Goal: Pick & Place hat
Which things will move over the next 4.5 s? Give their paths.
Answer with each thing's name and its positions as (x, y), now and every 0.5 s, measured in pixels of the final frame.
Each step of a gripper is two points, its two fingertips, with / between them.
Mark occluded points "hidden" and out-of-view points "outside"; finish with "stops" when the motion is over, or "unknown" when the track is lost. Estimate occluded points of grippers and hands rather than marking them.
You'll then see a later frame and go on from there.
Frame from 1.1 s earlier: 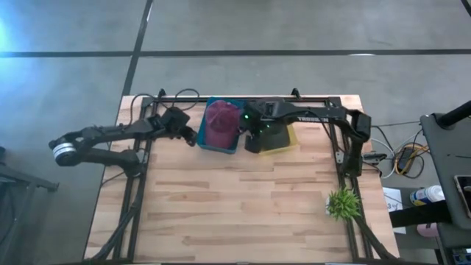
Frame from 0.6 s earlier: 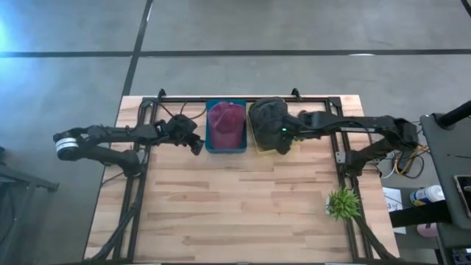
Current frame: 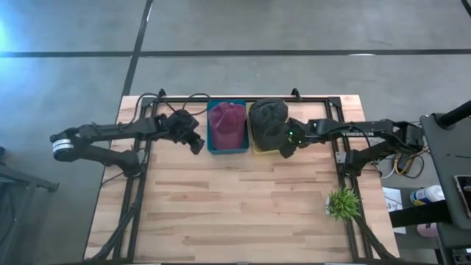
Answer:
robot's left gripper: (200, 137)/(204, 141) (207, 143)/(211, 148) (211, 151)/(214, 155) (208, 157)/(206, 163) (187, 161)/(182, 168) (174, 160)/(169, 166) (175, 153)/(172, 159) (176, 155)/(174, 161) (184, 163)/(183, 169) (186, 161)/(184, 167)
robot's right gripper: (287, 146)/(294, 141) (280, 138)/(287, 133) (292, 147)/(294, 138) (299, 168)/(297, 160) (301, 177)/(295, 170) (299, 168)/(295, 161) (305, 174)/(300, 163) (304, 174)/(299, 163) (310, 158)/(307, 148) (323, 136)/(321, 126)

